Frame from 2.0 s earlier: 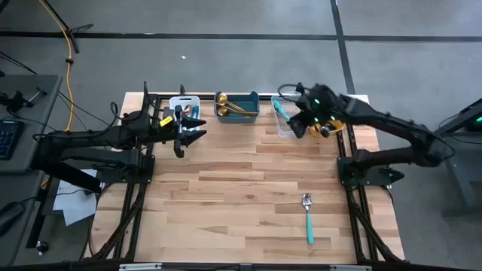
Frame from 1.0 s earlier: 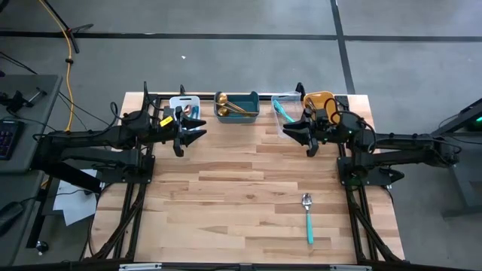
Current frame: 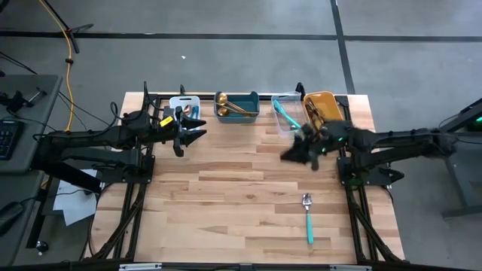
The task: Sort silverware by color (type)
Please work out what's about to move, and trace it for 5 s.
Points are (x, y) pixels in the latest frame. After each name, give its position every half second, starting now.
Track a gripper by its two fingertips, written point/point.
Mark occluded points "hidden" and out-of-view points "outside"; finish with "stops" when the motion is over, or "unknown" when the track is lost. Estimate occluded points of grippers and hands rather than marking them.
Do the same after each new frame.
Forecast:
silver spoon with turquoise handle: (308, 218) (308, 218) (308, 218) (308, 218) (306, 216) (285, 197) (250, 152) (249, 149) (249, 147) (264, 98) (290, 106)
robot's right gripper: (281, 157)/(279, 154) (302, 209)/(305, 209) (306, 214)/(310, 214) (306, 211)/(311, 211) (308, 211)/(309, 211) (281, 196)/(281, 196) (247, 146)/(247, 146) (247, 146)/(247, 146) (247, 145)/(247, 145) (257, 98)/(257, 98) (288, 96)/(288, 96)

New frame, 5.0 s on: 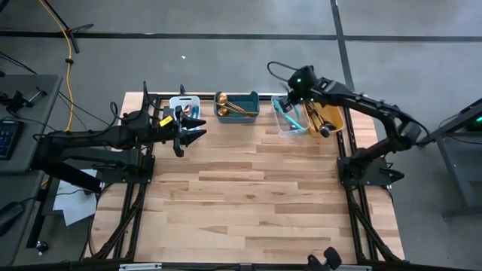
robot's right gripper: (288, 96)/(288, 96) (287, 110)/(287, 110) (287, 111)/(287, 111) (288, 111)/(288, 111) (287, 111)/(288, 111) (287, 112)/(287, 111) (287, 107)/(294, 102) (300, 125)/(308, 119) (287, 129)/(287, 120) (280, 138)/(279, 126) (280, 138)/(279, 126)

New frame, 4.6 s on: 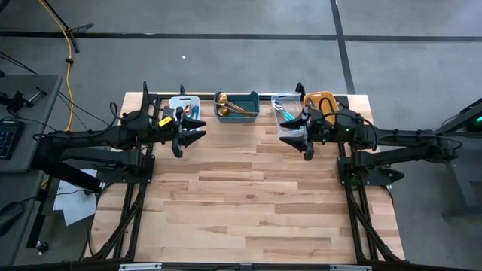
robot's left gripper: (206, 124)/(207, 132) (206, 124)/(207, 132) (202, 124)/(201, 134) (181, 122)/(179, 133) (172, 129)/(171, 132) (174, 137)/(174, 137) (180, 148)/(180, 148) (190, 155)/(190, 155) stops

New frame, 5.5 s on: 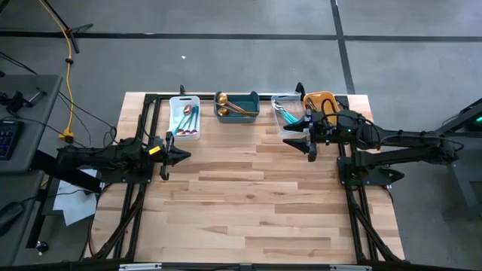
robot's right gripper: (283, 140)/(282, 129) (292, 149)/(292, 138) (297, 151)/(295, 138) (304, 162)/(302, 149) stops

